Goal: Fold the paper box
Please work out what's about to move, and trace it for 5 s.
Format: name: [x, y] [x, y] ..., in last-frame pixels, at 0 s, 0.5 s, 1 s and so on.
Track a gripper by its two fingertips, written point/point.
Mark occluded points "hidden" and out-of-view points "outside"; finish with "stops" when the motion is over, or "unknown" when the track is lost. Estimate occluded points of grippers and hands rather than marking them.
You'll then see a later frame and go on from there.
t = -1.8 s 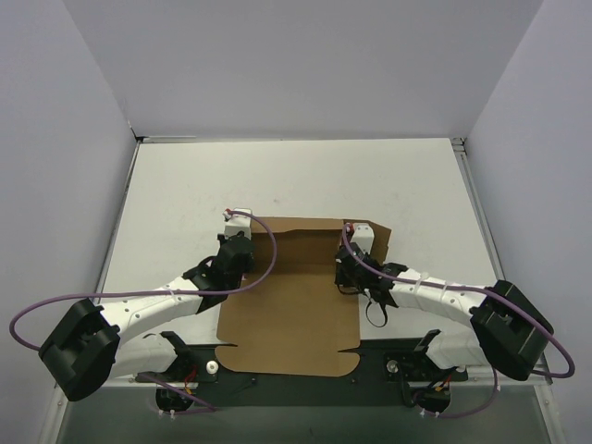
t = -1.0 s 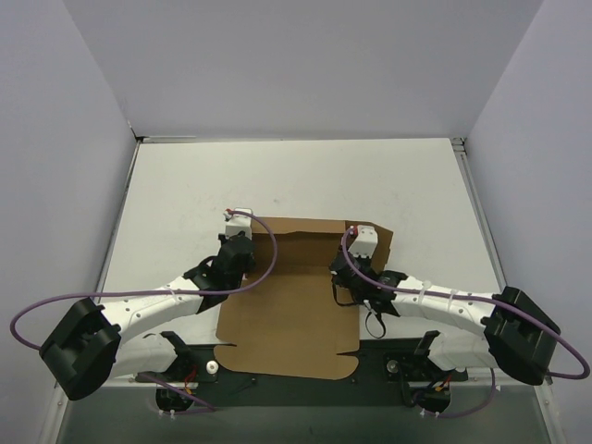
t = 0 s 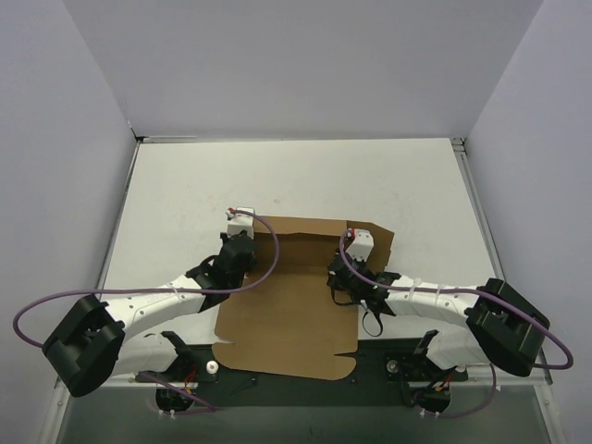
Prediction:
brown cardboard box: [293, 293] [288, 290] [283, 287] [279, 285] [279, 286] [275, 286] [273, 285] [283, 286] [290, 289] [289, 293] [287, 295]
robot's left gripper: [244, 241]/[247, 241] [242, 240]/[245, 240] [229, 236]/[231, 236] [226, 237]/[229, 237] [227, 237]/[229, 237] [223, 237]/[225, 237] [220, 238]/[223, 238] [227, 240]/[230, 240] [232, 242]/[234, 242] stops
robot's right gripper: [331, 272]/[335, 272] [326, 267]/[335, 269] [340, 255]/[361, 257] [359, 246]/[379, 247] [359, 243]/[371, 243] [347, 249]/[347, 249] [338, 254]/[338, 254] [330, 258]/[330, 258] [327, 254]/[329, 253] [329, 252]/[351, 249] [387, 227]/[405, 232]

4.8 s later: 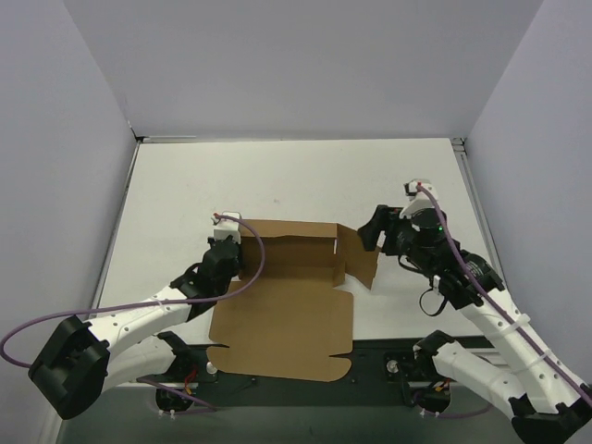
brown cardboard box: [287, 295] [287, 295] [283, 300] [287, 296] [288, 293] [288, 292] [288, 292] [289, 289] [291, 287] [293, 285] [296, 283]
robot's right gripper: [360, 230]/[381, 230] [375, 258]/[391, 261] [335, 267]/[352, 264] [329, 259]/[347, 254] [328, 252]/[344, 245] [324, 252]/[340, 243] [323, 252]/[338, 243] [319, 248]/[334, 239] [316, 246]/[331, 237] [317, 244]/[332, 234] [314, 239]/[330, 229]

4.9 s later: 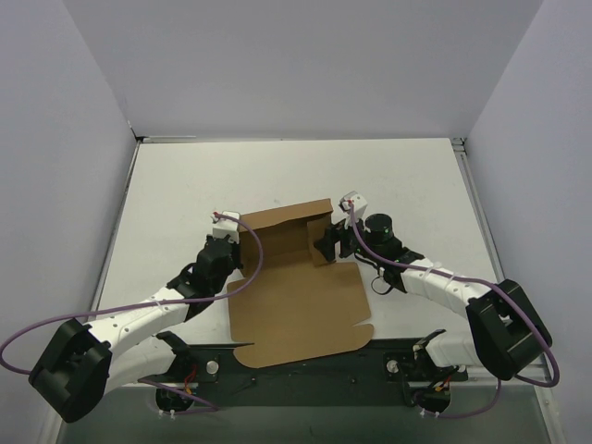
brown cardboard box: [295, 284] [297, 281] [299, 280] [302, 277] [304, 275] [305, 276] [308, 280] [310, 284] [309, 285] [314, 278] [321, 268]
robot's left gripper: [236, 243]/[238, 244] [237, 242]/[239, 242] [238, 241]/[240, 242] [240, 239]/[242, 240] [242, 237]/[245, 237] [245, 235]/[247, 236] [252, 238]/[255, 238] [254, 240]/[256, 241] [251, 239]/[254, 240] [252, 242]/[268, 247] [254, 244]/[278, 253]
robot's right gripper: [315, 241]/[331, 231] [315, 237]/[331, 227] [315, 235]/[331, 224] [317, 232]/[332, 223] [321, 228]/[334, 223] [327, 229]/[339, 225] [333, 230]/[351, 223] [330, 240]/[350, 230] [332, 236]/[347, 231] stops

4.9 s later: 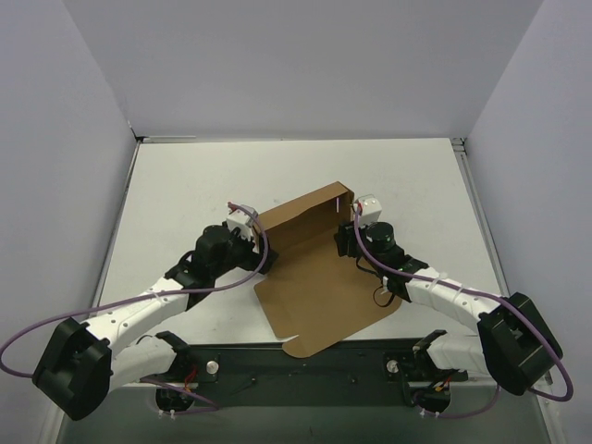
brown cardboard box: [320, 268] [324, 267] [322, 262] [322, 261] [319, 261] [308, 266] [298, 270] [291, 273] [291, 274] [288, 271] [290, 268]
robot's left gripper: [253, 244]/[278, 253] [258, 243]/[275, 249] [256, 218]/[281, 228] [259, 240]/[283, 249] [263, 232]/[269, 233] [255, 220]/[256, 220] [246, 228]/[246, 228] [244, 232]/[245, 232] [244, 233]/[245, 233] [239, 232]/[239, 232] [238, 232]/[238, 232]
robot's right gripper: [336, 234]/[348, 230] [341, 234]/[355, 232] [347, 240]/[372, 238] [393, 220]/[418, 229] [387, 220]/[408, 227] [386, 216]/[410, 219] [337, 210]/[358, 210] [347, 211]/[360, 215] [347, 215]/[355, 218] [378, 193]/[399, 202] [364, 239]/[383, 243]

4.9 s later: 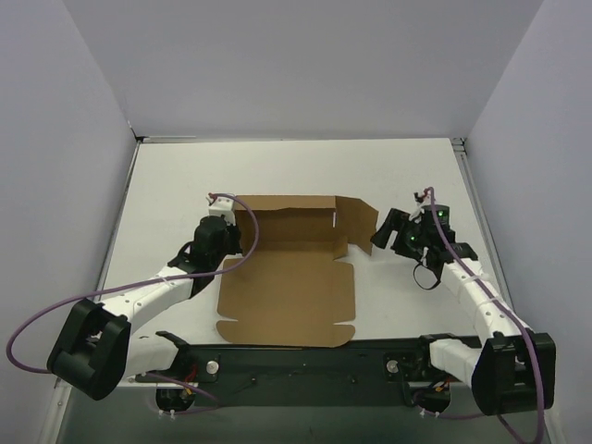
brown cardboard box: [290, 267] [288, 269] [289, 268] [287, 268] [283, 272] [279, 277] [278, 283] [284, 287] [289, 288] [292, 283] [293, 277]
robot's right gripper: [372, 238]/[391, 244] [343, 244]/[362, 240] [400, 203]/[422, 210] [357, 237]/[376, 237] [335, 235]/[353, 231] [328, 239]/[344, 233] [325, 244]/[340, 236] [323, 251]/[337, 241] [326, 252]/[341, 243] [329, 242]/[347, 233] [324, 234]/[341, 224]

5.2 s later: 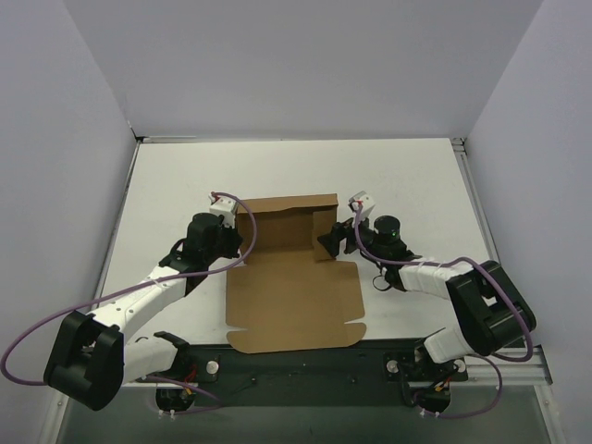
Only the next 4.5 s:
brown cardboard box: [292, 275] [293, 272] [292, 271] [294, 270] [297, 268] [303, 266] [307, 265] [299, 271] [291, 288] [289, 288]
robot's right gripper: [320, 235]/[336, 225] [320, 232]/[336, 222] [317, 229]/[332, 219] [320, 225]/[330, 218] [322, 221]/[331, 217] [328, 217]/[337, 214] [335, 215]/[343, 213] [342, 225]/[364, 220] [350, 210]/[375, 206] [346, 228]/[368, 227]

